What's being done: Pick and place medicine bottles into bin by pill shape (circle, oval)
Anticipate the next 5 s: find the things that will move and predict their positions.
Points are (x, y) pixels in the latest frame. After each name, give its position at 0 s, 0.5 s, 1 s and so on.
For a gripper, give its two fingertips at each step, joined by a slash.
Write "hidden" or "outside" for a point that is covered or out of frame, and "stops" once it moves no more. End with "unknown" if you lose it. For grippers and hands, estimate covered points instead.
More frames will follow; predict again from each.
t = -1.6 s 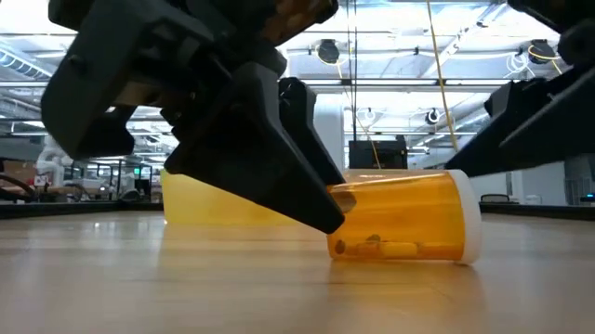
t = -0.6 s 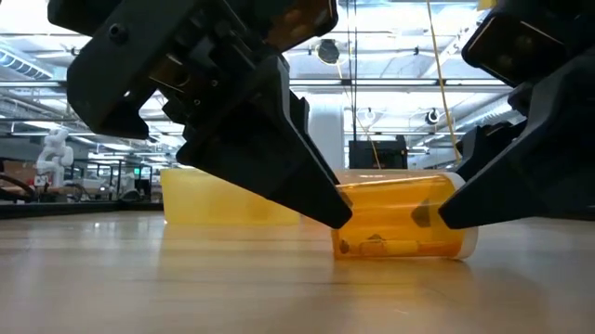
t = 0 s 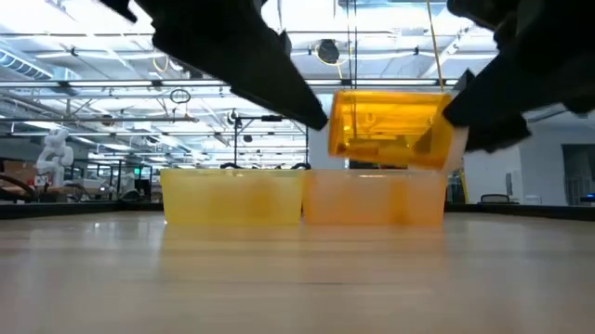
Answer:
amber pill bottle with white cap: (397, 130) (394, 121) (392, 113) (369, 86) (357, 67) (351, 63) (350, 64) hidden hidden hidden hidden
robot's left gripper: (324, 129)/(314, 120) (332, 104)/(332, 96) (321, 7)/outside (336, 84)/(349, 56) (331, 89)/(340, 70) (333, 86)/(339, 73) (332, 86)/(338, 75) (307, 46)/(310, 29) outside outside outside
robot's right gripper: (443, 131)/(419, 159) (453, 62)/(433, 104) (433, 95)/(420, 126) (399, 71)/(387, 98) (394, 67)/(379, 91) (381, 52)/(367, 78) (376, 56)/(364, 79) outside/(374, 23) outside/(377, 31) outside outside

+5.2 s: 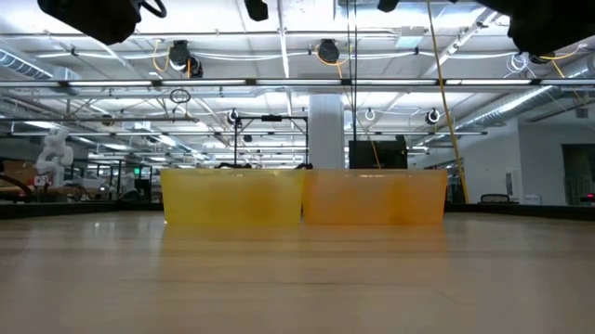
amber pill bottle with white cap: hidden hidden hidden hidden hidden hidden (317, 4) (303, 62) (263, 88) (245, 92) (243, 95)
robot's left gripper: outside outside outside outside outside outside outside (246, 21)/outside (243, 53)/(233, 16) (237, 77)/(219, 45) (249, 80)/(233, 46)
robot's right gripper: outside outside outside outside outside outside outside (294, 54)/(301, 68) (259, 77)/(268, 93) (232, 89)/(243, 103) (233, 92)/(243, 105)

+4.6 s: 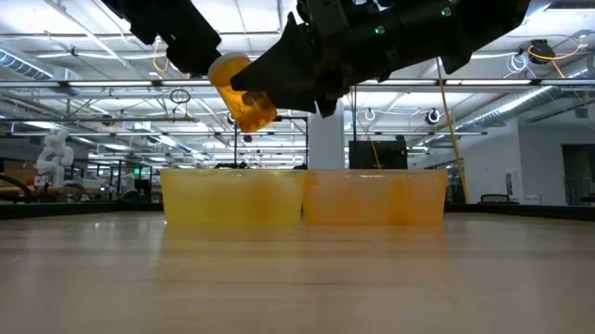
amber pill bottle with white cap: (243, 93) (243, 95) (243, 97) (243, 99) (243, 99) (236, 98) (230, 97) (224, 96) (214, 143) (208, 168) (208, 176)
robot's left gripper: (238, 80)/(221, 48) (241, 93)/(223, 64) (254, 104)/(237, 81) (251, 102)/(239, 86) (250, 101)/(239, 87) (247, 101)/(235, 89) (227, 96)/(214, 85) (230, 92)/(227, 85) (214, 144)/(214, 144) (210, 165)/(211, 164) (215, 163)/(216, 160)
robot's right gripper: (232, 89)/(243, 103) (232, 92)/(243, 106) (233, 93)/(243, 107) (233, 95)/(244, 108) (233, 95)/(244, 108) (248, 95)/(262, 114) (345, 31)/(336, 65) (383, 23)/(361, 61) stops

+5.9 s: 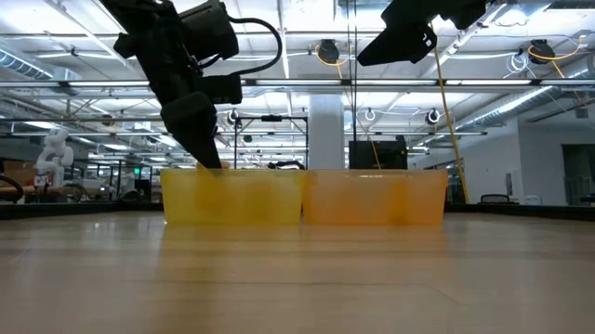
robot's left gripper: (220, 176)/(220, 177) (222, 169)/(222, 169) (221, 100)/(220, 92) (203, 86)/(201, 81) (214, 66)/(214, 63) (207, 92)/(206, 91) (198, 85)/(198, 84) (171, 97)/(171, 97) (165, 101)/(164, 101) stops
robot's right gripper: (380, 23)/(360, 61) (381, 23)/(360, 62) (366, 17)/(350, 44) (383, 45)/(382, 46) (423, 52)/(423, 52) (432, 78)/(432, 78) (441, 100)/(441, 100) (448, 88)/(448, 88) (449, 87)/(449, 87) (451, 81)/(451, 81) (465, 87)/(465, 87)

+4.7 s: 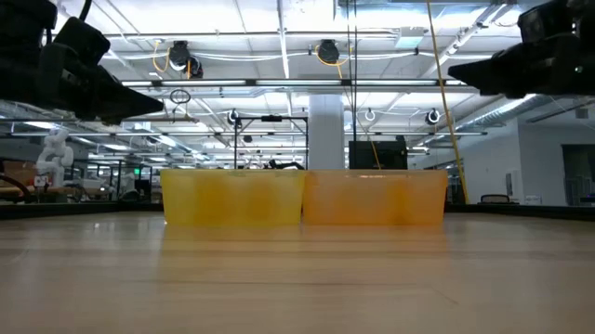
robot's left gripper: (163, 106)/(163, 106) (167, 102)/(167, 102) (166, 102)/(166, 102) (157, 96)/(157, 95) (139, 65)/(139, 65) (141, 80)/(141, 80) stops
robot's right gripper: (449, 85)/(449, 85) (473, 89)/(473, 89) (481, 86)/(481, 86) stops

